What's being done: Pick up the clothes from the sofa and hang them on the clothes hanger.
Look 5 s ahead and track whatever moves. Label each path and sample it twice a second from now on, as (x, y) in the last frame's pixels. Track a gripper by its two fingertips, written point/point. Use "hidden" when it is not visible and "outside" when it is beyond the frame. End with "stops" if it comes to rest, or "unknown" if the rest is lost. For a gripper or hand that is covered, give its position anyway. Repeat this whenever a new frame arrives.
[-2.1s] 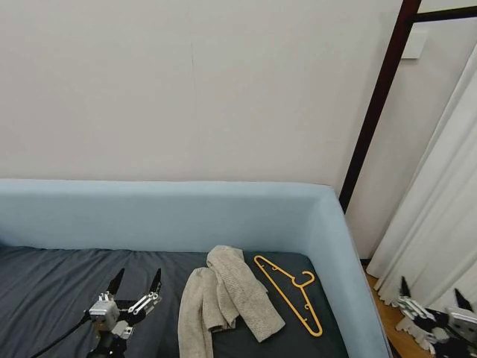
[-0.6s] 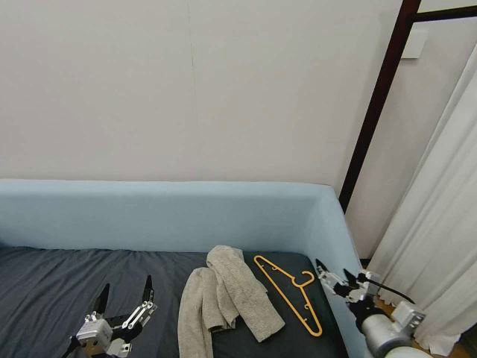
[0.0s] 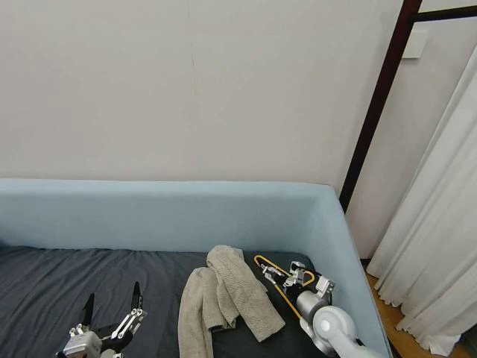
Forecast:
beige knit jacket: (224, 297) (224, 297) (224, 297) (224, 297) (224, 296) (226, 286) (239, 247) (239, 244) (228, 286) (226, 293) (225, 295)
robot's left gripper: (93, 297)/(134, 285) (87, 300)/(129, 287) (85, 303)/(128, 290) (85, 303)/(128, 290) (84, 301)/(126, 287) (80, 298)/(122, 284) (73, 296)/(115, 280) (69, 294)/(112, 279) (74, 294)/(116, 279) (69, 296)/(112, 280) (69, 296)/(113, 279)
robot's right gripper: (277, 270)/(260, 261) (259, 266)/(243, 263) (253, 272)/(236, 273) (246, 278)/(237, 280) (244, 274)/(244, 274) (258, 219)/(258, 219) (269, 121)/(269, 121) (265, 115)/(265, 115) (222, 277)/(222, 277) (202, 330)/(199, 333) (210, 320)/(196, 331)

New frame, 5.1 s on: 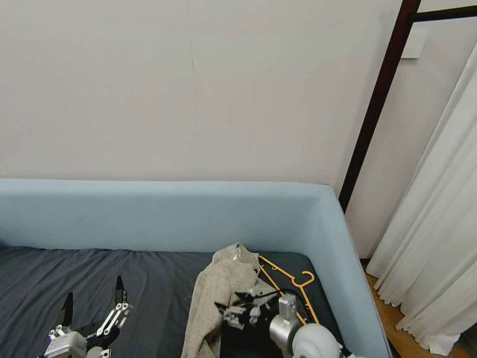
beige knit jacket: (225, 295) (225, 295) (225, 295) (225, 295) (226, 292) (233, 276) (257, 240) (286, 198) (301, 182) (283, 233) (258, 280)
robot's left gripper: (71, 296)/(115, 279) (70, 293)/(114, 277) (72, 294)/(115, 279) (70, 295)/(114, 280) (70, 296)/(114, 280) (70, 295)/(114, 278) (69, 291)/(112, 275) (66, 291)/(109, 275) (65, 291)/(108, 274) (60, 294)/(104, 277) (48, 308)/(92, 292)
robot's right gripper: (224, 306)/(207, 317) (258, 271)/(239, 268) (258, 272)/(242, 266) (252, 275)/(239, 271) (247, 265)/(244, 264) (253, 219)/(253, 219) (289, 98)/(289, 98) (319, 36)/(319, 36) (341, 18)/(341, 18) (249, 200)/(249, 200) (211, 291)/(211, 291)

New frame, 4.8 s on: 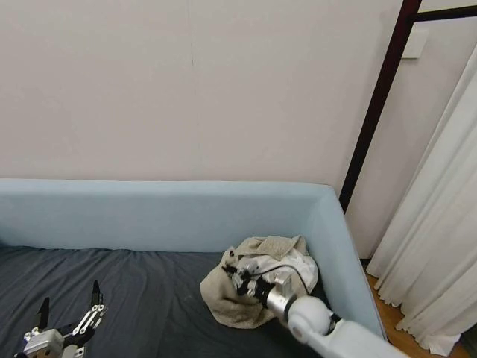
beige knit jacket: (257, 280) (260, 279) (257, 286) (256, 289) (256, 289) (256, 289) (256, 289) (261, 281) (272, 248) (284, 213) (251, 282)
robot's left gripper: (47, 301)/(92, 285) (61, 314)/(103, 299) (71, 313)/(112, 300) (72, 314)/(113, 301) (71, 314)/(112, 302) (71, 314)/(112, 301) (69, 315)/(110, 302) (69, 313)/(110, 300) (70, 312)/(111, 299) (67, 309)/(108, 296) (63, 315)/(105, 303)
robot's right gripper: (223, 271)/(223, 271) (198, 303)/(197, 304) (196, 316)/(181, 327) (240, 288)/(217, 299) (246, 313)/(228, 330) (240, 323)/(227, 340) (228, 328)/(223, 334) (220, 282)/(220, 282) (270, 171)/(270, 171) (301, 100)/(300, 100) (224, 251)/(224, 251)

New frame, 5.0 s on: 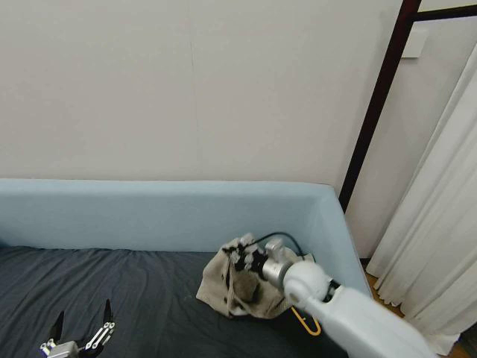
beige knit jacket: (251, 282) (257, 284) (256, 286) (248, 293) (247, 294) (247, 294) (247, 294) (247, 294) (247, 294) (247, 293) (246, 288)
robot's left gripper: (63, 315)/(105, 303) (83, 329)/(122, 324) (112, 329)/(148, 326) (136, 333)/(170, 333) (159, 347)/(189, 355) (164, 344)/outside (170, 349)/outside (174, 352)/outside (181, 353)/(201, 357) (182, 351)/(189, 352) (169, 309)/(170, 309)
robot's right gripper: (224, 251)/(224, 251) (205, 288)/(205, 288) (202, 295)/(190, 302) (208, 284)/(182, 297) (234, 254)/(208, 261) (234, 256)/(208, 262) (236, 255)/(211, 261) (237, 257)/(212, 263) (238, 260)/(213, 266) (240, 259)/(214, 264) (241, 268)/(216, 279)

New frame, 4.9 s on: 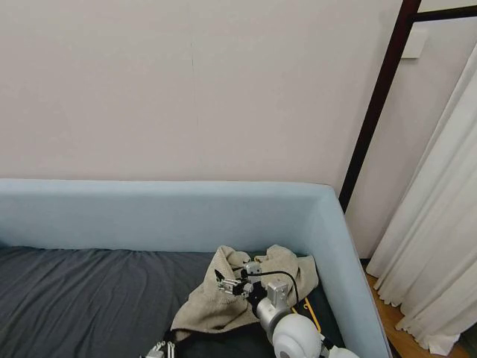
beige knit jacket: (246, 290) (245, 281) (241, 280) (235, 279) (229, 278) (228, 279) (227, 279) (224, 278) (219, 275) (213, 272) (205, 252)
robot's left gripper: (172, 324)/(173, 324) (165, 290)/(165, 290) (162, 279)/(163, 279) (158, 275)/(158, 275) (159, 282)/(159, 282) (157, 280)/(157, 280) (151, 276)/(151, 276) (151, 276)/(151, 276) (146, 276)/(146, 276) (141, 263)/(141, 263) (97, 188)/(97, 188)
robot's right gripper: (243, 264)/(218, 271) (242, 285)/(221, 306) (259, 282)/(242, 301) (273, 262)/(254, 275) (285, 235)/(264, 248) (291, 244)/(272, 257) (309, 255)/(291, 267) (299, 256)/(286, 266) (285, 263)/(281, 266) (277, 245)/(277, 245) (288, 169)/(287, 169)

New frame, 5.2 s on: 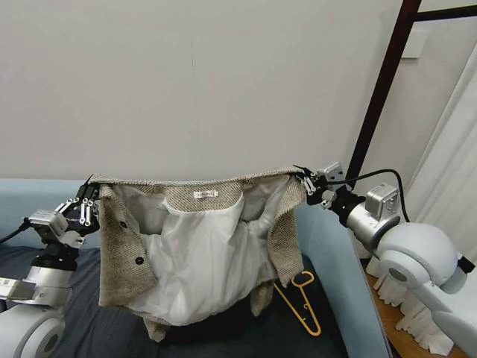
beige knit jacket: (201, 242) (205, 300) (204, 302) (203, 304) stops
robot's left gripper: (93, 178)/(94, 178) (127, 242)/(127, 242) (137, 258)/(137, 258) (132, 255)/(133, 255) (129, 256)/(129, 256) stops
robot's right gripper: (294, 171)/(294, 171) (267, 242)/(267, 242) (258, 262)/(257, 263) (261, 272)/(249, 281) (300, 272)/(281, 286) (311, 278)/(291, 287) (322, 269)/(304, 283) (318, 280)/(300, 294) (314, 293)/(296, 303) (311, 296)/(303, 300) (312, 299)/(307, 301)

